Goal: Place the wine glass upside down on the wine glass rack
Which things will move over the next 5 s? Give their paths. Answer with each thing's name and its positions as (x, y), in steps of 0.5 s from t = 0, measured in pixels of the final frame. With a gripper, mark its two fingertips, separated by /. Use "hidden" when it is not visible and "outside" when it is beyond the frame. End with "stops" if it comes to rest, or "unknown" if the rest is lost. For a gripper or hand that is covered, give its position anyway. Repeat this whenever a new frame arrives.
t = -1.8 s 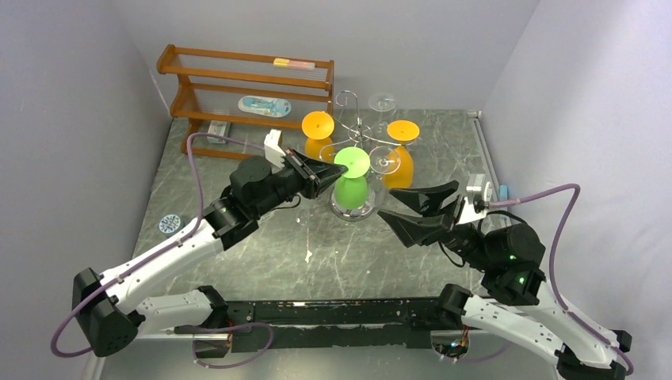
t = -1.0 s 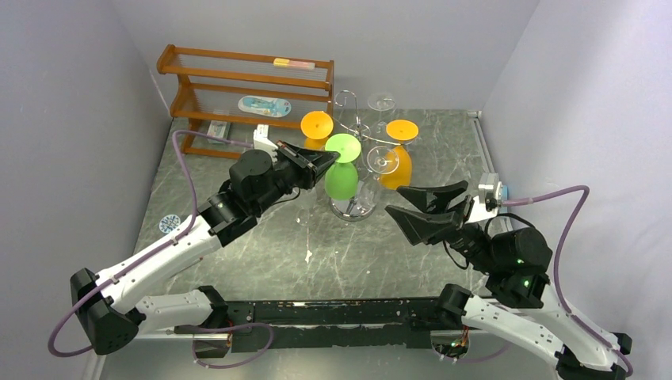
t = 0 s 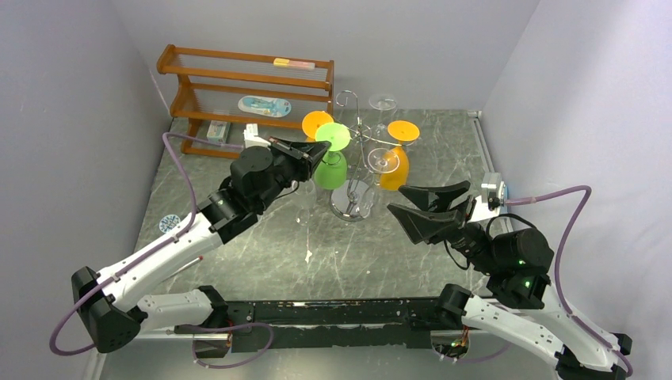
green wine glass: (331, 157) (329, 165) (330, 171) (330, 175) (336, 177) stops
robot's left gripper: (329, 143)/(329, 143) (323, 154)/(323, 154) (326, 159)/(326, 159) (325, 162)/(325, 162) (332, 168)/(332, 168) (328, 177)/(337, 163) (284, 185)/(304, 180) (276, 183)/(305, 176) (284, 185)/(300, 181) (289, 190)/(295, 190) (276, 196)/(277, 196)
robot's right gripper: (390, 203)/(400, 187) (391, 203)/(400, 187) (391, 202)/(400, 187) (390, 202)/(399, 187) (389, 201)/(398, 187) (389, 201)/(399, 186) (389, 200)/(399, 188) (390, 202)/(400, 188) (392, 202)/(402, 188) (391, 202)/(401, 189) (379, 196)/(389, 185)

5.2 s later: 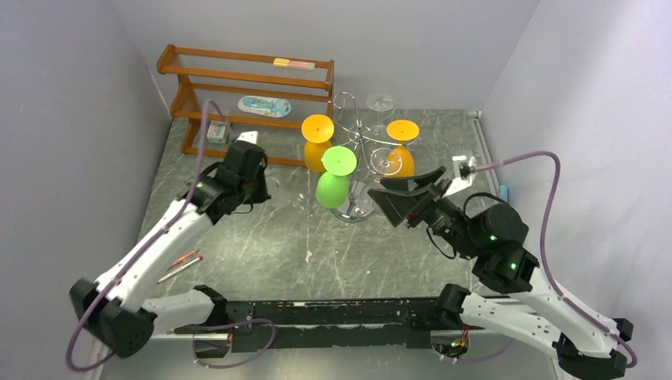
clear wine glass: (288, 191) (249, 154) (242, 142) (267, 146) (279, 148) (284, 149) (299, 157) (320, 184) (304, 213) (290, 230) (292, 223)
robot's left gripper: (264, 190)/(265, 190) (217, 159)/(218, 159) (221, 153)/(222, 153) (248, 155)/(248, 155) (257, 155)/(257, 155) (264, 157)/(264, 157) (245, 184)/(253, 179) (197, 192)/(202, 201) (257, 189)/(260, 187) (271, 201)/(275, 198) (266, 210)/(275, 204)
robot's right gripper: (370, 190)/(381, 179) (323, 167)/(338, 160) (288, 157)/(297, 159) (290, 145)/(292, 150) (296, 136)/(298, 142) (298, 134)/(298, 134) (312, 140)/(312, 140) (318, 178)/(319, 177) (297, 212)/(297, 212) (282, 230)/(282, 230) (285, 221)/(285, 220)

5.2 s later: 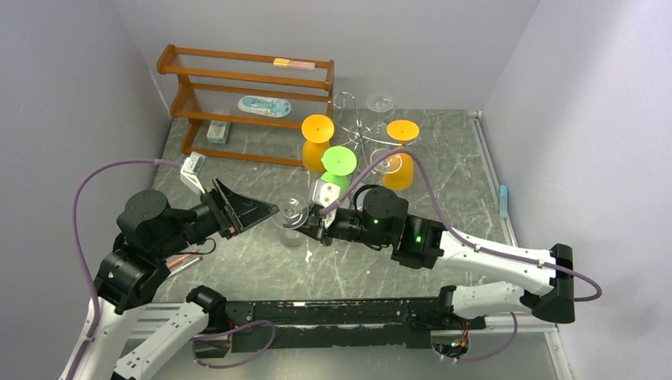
clear wine glass: (293, 222) (286, 205) (279, 188) (278, 162) (288, 122) (303, 105) (323, 109) (340, 113) (347, 105) (343, 103) (338, 110)
robot's left gripper: (269, 211)/(277, 205) (279, 212)/(280, 212) (274, 200)/(274, 200) (278, 148)/(278, 147) (279, 103)/(280, 103) (305, 87)/(305, 86) (326, 94)/(326, 93) (343, 100)/(343, 100) (350, 85)/(351, 85) (341, 83)/(341, 82) (334, 93)/(334, 93)
robot's right gripper: (285, 221)/(285, 221) (281, 227)/(281, 226) (285, 238)/(293, 206) (329, 222)/(340, 191) (358, 207)/(368, 183) (358, 207)/(367, 185) (359, 209)/(368, 188) (362, 209)/(372, 188) stops

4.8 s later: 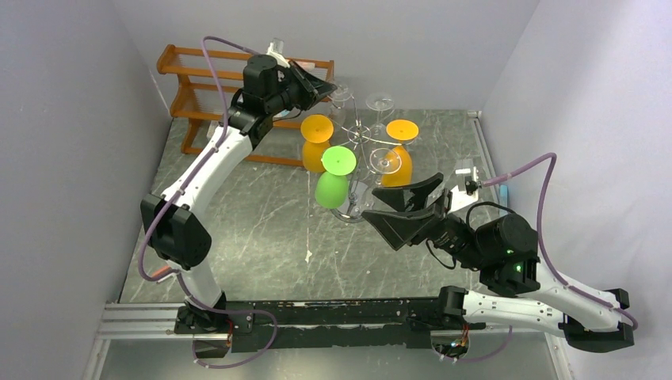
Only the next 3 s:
robot's left gripper: (335, 87)/(335, 87) (330, 100)/(334, 97) (307, 102)/(324, 92) (224, 111)/(259, 104) (159, 180)/(198, 174) (145, 201)/(187, 197) (145, 202)/(187, 198)
robot's right gripper: (364, 211)/(374, 191) (365, 211)/(374, 190) (374, 198)/(388, 182) (422, 185)/(455, 185) (439, 189)/(476, 190) (451, 186)/(487, 187) (447, 186)/(483, 186)

